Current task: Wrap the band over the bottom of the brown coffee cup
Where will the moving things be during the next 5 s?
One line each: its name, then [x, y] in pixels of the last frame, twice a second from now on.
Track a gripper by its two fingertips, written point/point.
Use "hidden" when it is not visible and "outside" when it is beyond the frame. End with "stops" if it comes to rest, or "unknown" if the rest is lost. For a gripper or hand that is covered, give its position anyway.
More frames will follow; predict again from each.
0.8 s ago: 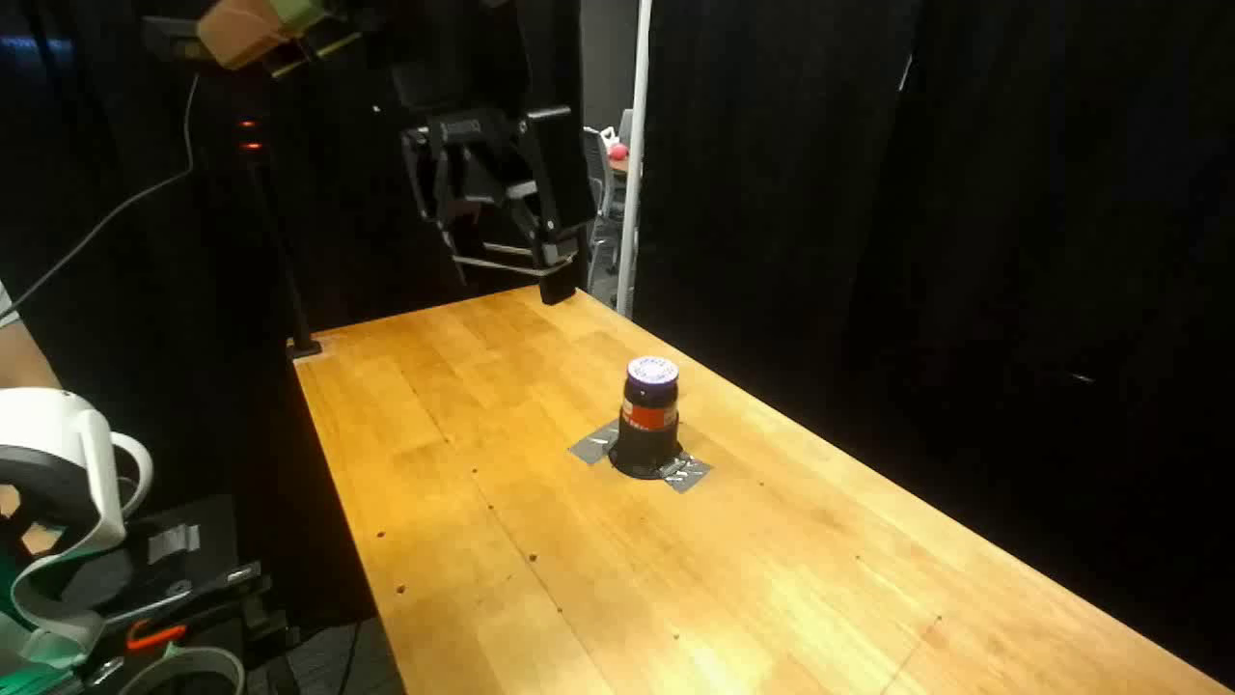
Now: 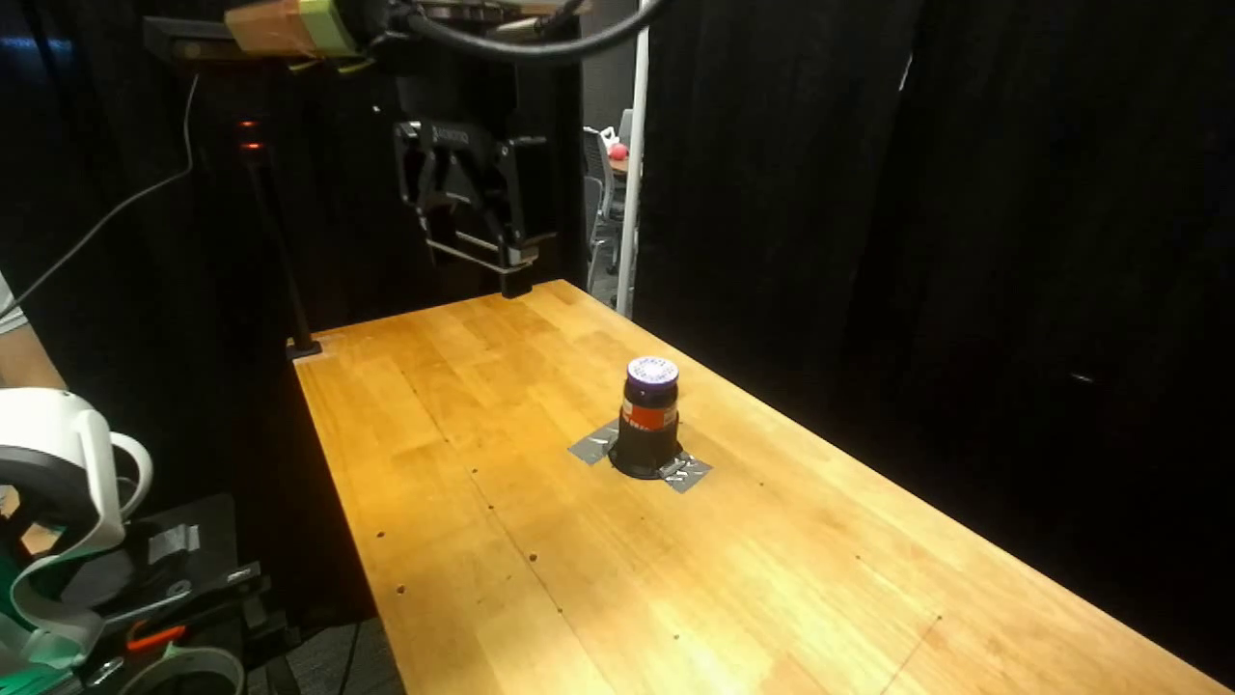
thin white rubber band: [482, 253] [539, 281] [621, 318] [658, 344] [661, 356] [658, 369] [662, 375] [670, 378] [672, 381] [661, 387] [651, 391]
gripper: [521, 294]/[453, 265] [568, 314]/[513, 288] [649, 342]/[596, 322] [686, 366]/[635, 344] [691, 381]/[640, 359] [687, 399]/[638, 374] [690, 402]/[640, 375] [696, 401]/[646, 375] [705, 404]/[657, 379] [686, 411]/[639, 383] [668, 420]/[620, 386]

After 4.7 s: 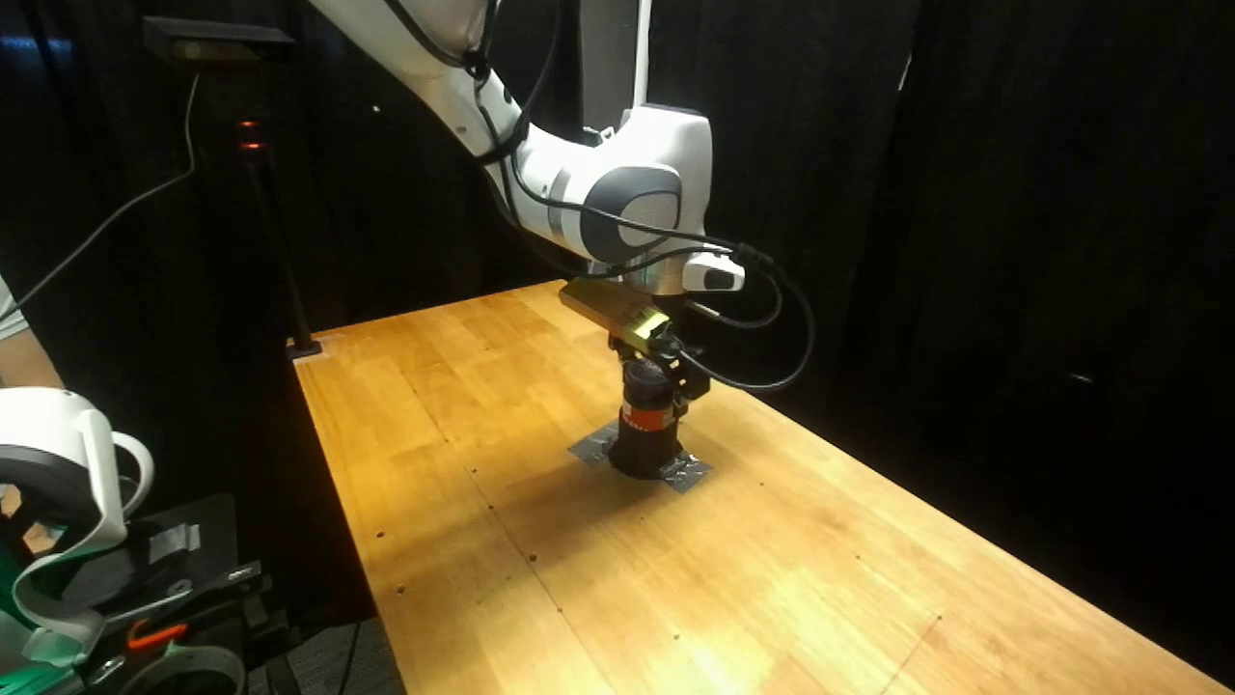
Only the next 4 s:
gripper: [678, 414]/[631, 383] [657, 430]/[610, 394] [638, 435]/[604, 409] [621, 424]/[614, 419] [631, 412]/[624, 408] [623, 409]/[616, 405] [628, 399]/[620, 395] [632, 391]/[625, 387] [628, 385]/[619, 379]

